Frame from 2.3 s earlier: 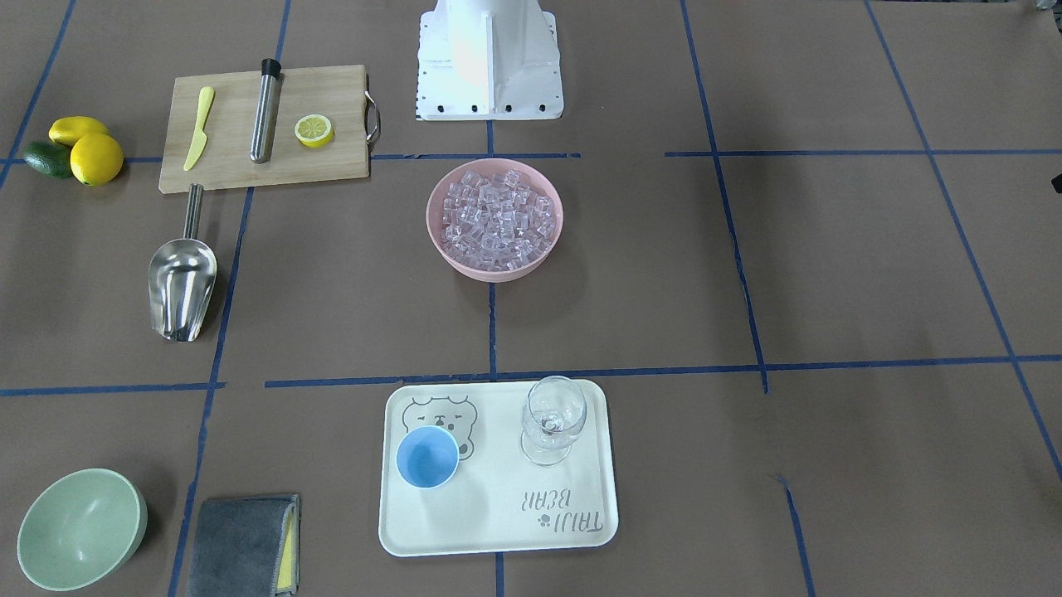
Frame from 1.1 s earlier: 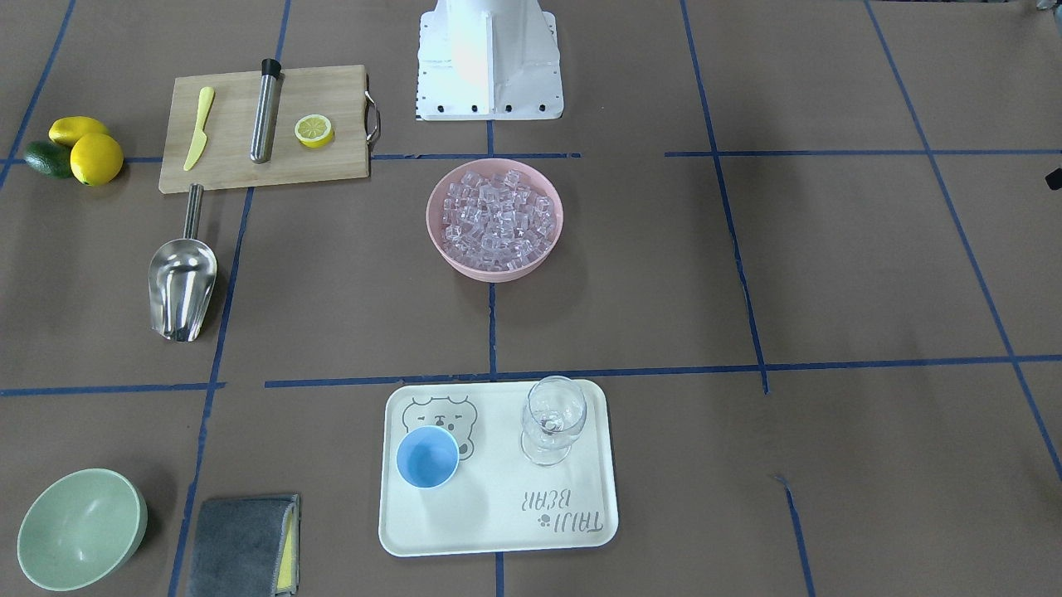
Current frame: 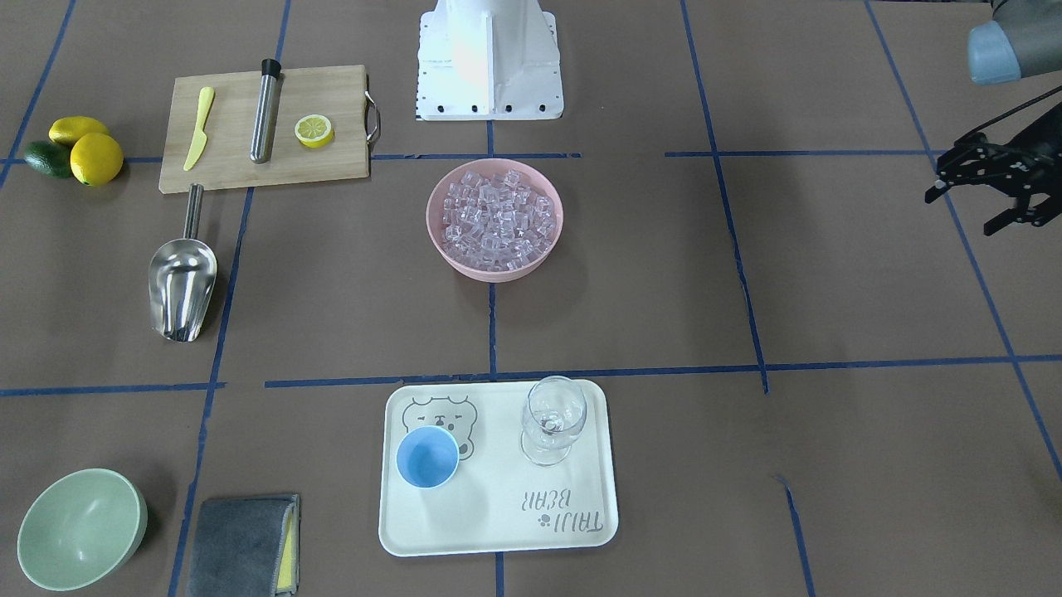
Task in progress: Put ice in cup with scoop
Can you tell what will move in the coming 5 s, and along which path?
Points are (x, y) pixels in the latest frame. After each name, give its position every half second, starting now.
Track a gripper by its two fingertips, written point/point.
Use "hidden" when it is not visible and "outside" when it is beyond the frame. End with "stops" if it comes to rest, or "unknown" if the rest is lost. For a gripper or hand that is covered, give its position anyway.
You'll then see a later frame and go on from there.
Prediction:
metal ice scoop: (184, 279) (184, 279) (184, 279) (184, 279) (184, 279) (185, 277) (202, 260) (218, 244) (275, 224) (361, 198) (414, 177)
robot's left gripper: (982, 223)/(928, 195) (856, 238)/(816, 191) (738, 258)/(709, 204) (702, 262)/(676, 208) (699, 262)/(673, 208) (698, 262)/(672, 208) (682, 266)/(656, 213) (645, 257)/(625, 205) (611, 255)/(595, 204) (599, 263)/(583, 212) (596, 267)/(579, 216)
robot's right gripper: outside (87, 190)/(26, 205) (189, 192)/(132, 198) (235, 194)/(178, 196) (225, 207)/(171, 211) (221, 216)/(184, 218) (220, 207)/(207, 209) (228, 183)/(215, 187) (245, 172)/(232, 179) (313, 151)/(300, 159) (377, 113)/(364, 122)

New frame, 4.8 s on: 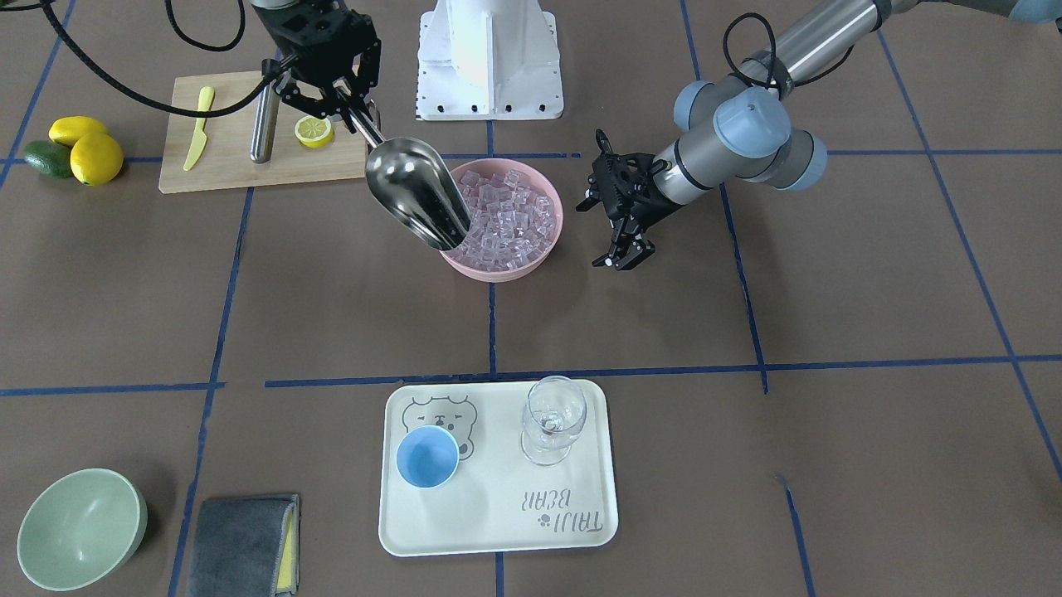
metal ice scoop: (412, 182) (418, 169) (423, 155) (420, 145) (418, 146) (416, 152) (421, 163) (434, 179) (447, 194) (452, 198) (458, 202)
robot's right gripper: (360, 126)/(348, 135) (382, 107)/(370, 115) (363, 94)/(352, 103) (358, 80)/(348, 89) (358, 76)/(348, 85) (361, 83)/(352, 92) (369, 91)/(361, 101) (388, 113)/(380, 124) (400, 138)/(392, 148) (386, 152)/(380, 163) (383, 167)/(378, 178)

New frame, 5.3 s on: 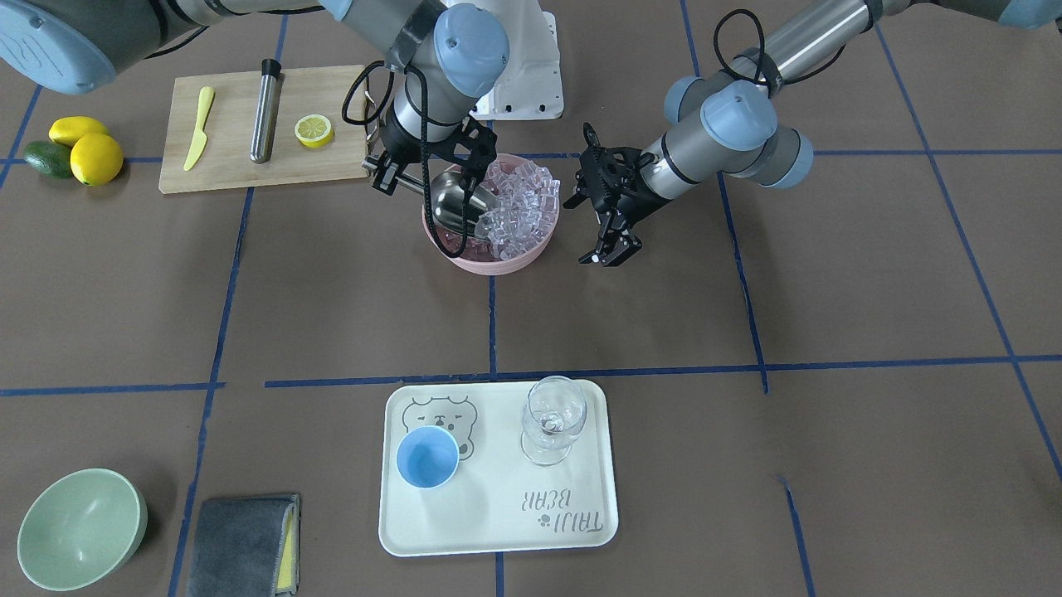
metal ice scoop: (461, 204) (463, 208) (465, 212) (474, 213) (479, 210) (475, 206) (472, 202) (468, 198) (454, 207) (438, 218) (422, 229)
clear ice cubes: (499, 214) (496, 215) (493, 217) (494, 218) (495, 218) (490, 216) (486, 212) (482, 208) (467, 219) (451, 233) (435, 247)
robot's right gripper: (376, 177)/(372, 188) (372, 185)/(367, 196) (378, 186)/(373, 198) (390, 187)/(385, 199) (397, 188)/(392, 200) (395, 187)/(391, 198) (399, 186)/(395, 197) (392, 182)/(387, 193) (386, 181)/(382, 192) (389, 173)/(382, 184) (374, 182)/(364, 192)

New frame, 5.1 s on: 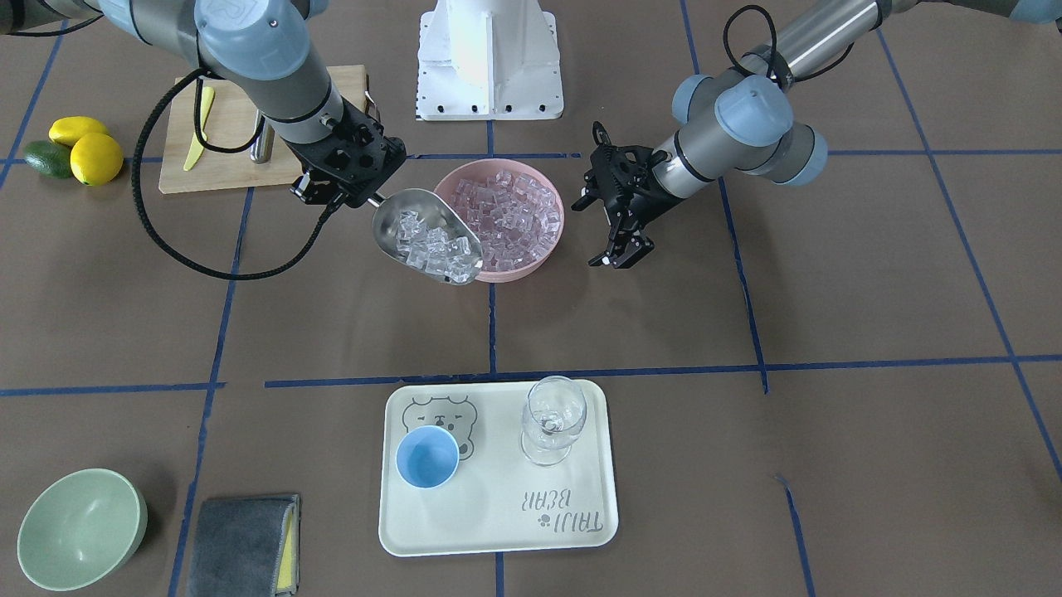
metal ice scoop: (420, 231) (414, 279) (409, 327) (402, 360) (394, 379) (387, 396) (385, 394) (384, 393) stops
clear ice cubes: (433, 249) (425, 296) (417, 343) (409, 375) (402, 395) (395, 413) (397, 414) (399, 415) (404, 422) (417, 438) (430, 454)
robot's right gripper: (370, 184)/(360, 194) (365, 202)/(352, 210) (381, 248)/(367, 255) (377, 273)/(363, 279) (373, 292)/(358, 299) (352, 302)/(338, 310) (336, 293)/(322, 301) (327, 287)/(313, 296) (319, 283)/(305, 291) (311, 277)/(296, 286) (309, 278)/(294, 287)

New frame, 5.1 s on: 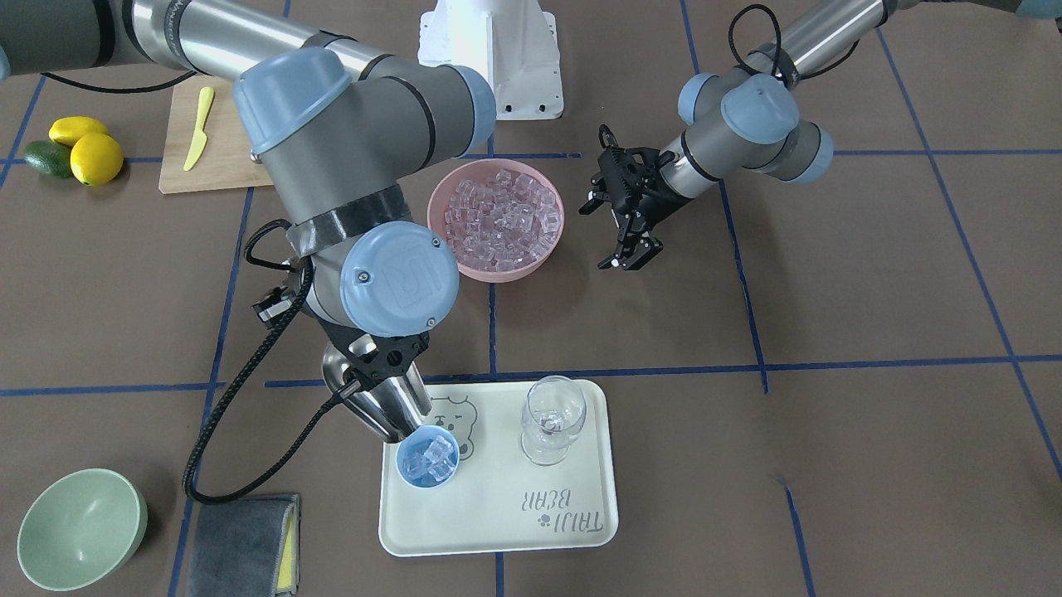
metal ice scoop: (378, 388) (374, 383) (317, 357) (229, 318) (173, 302) (130, 296) (145, 283) (167, 279) (176, 279) stops
robot's left gripper: (601, 268)/(582, 218) (601, 267)/(582, 217) (598, 259)/(582, 208) (625, 265)/(608, 212) (694, 286)/(667, 235) (809, 293)/(769, 246) (883, 260)/(838, 218) (890, 255)/(844, 215) (890, 255)/(844, 215) (913, 257)/(864, 219) (1003, 245)/(945, 217)
robot's right gripper: (309, 277)/(294, 286) (307, 274)/(292, 283) (277, 264)/(261, 272) (230, 237)/(214, 242) (180, 232)/(164, 234) (162, 233)/(148, 234) (187, 214)/(174, 214) (204, 209)/(192, 210) (221, 208)/(186, 210) (219, 198)/(163, 203) (154, 186)/(94, 189)

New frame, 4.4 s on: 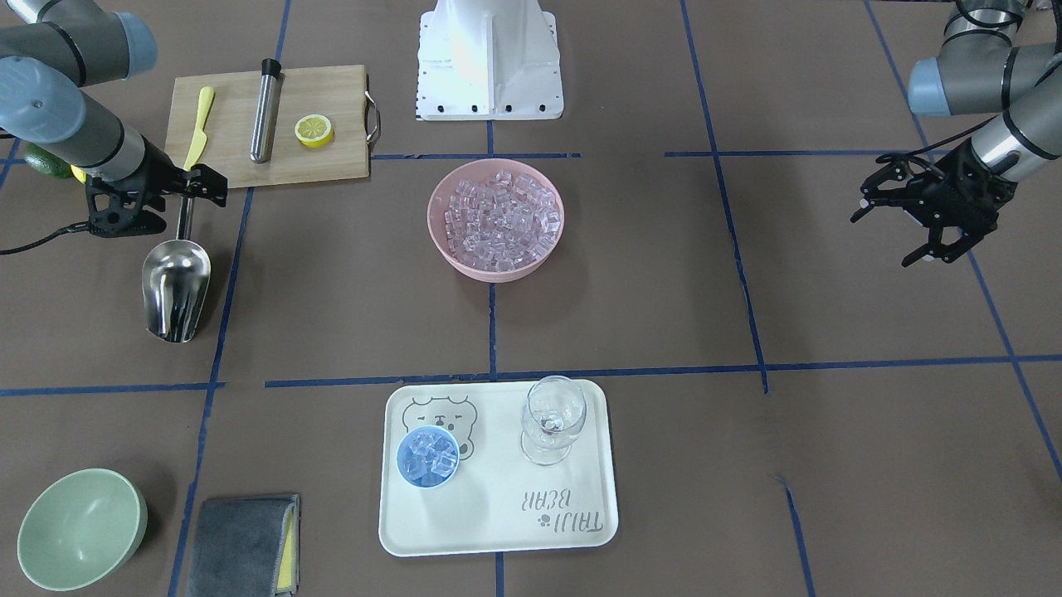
robot's left gripper: (902, 257)/(854, 218) (973, 249)/(918, 217) outside outside outside outside outside outside outside outside outside
robot's right gripper: (226, 202)/(171, 206) (174, 186)/(115, 190) (62, 205)/outside outside outside outside outside outside outside outside outside

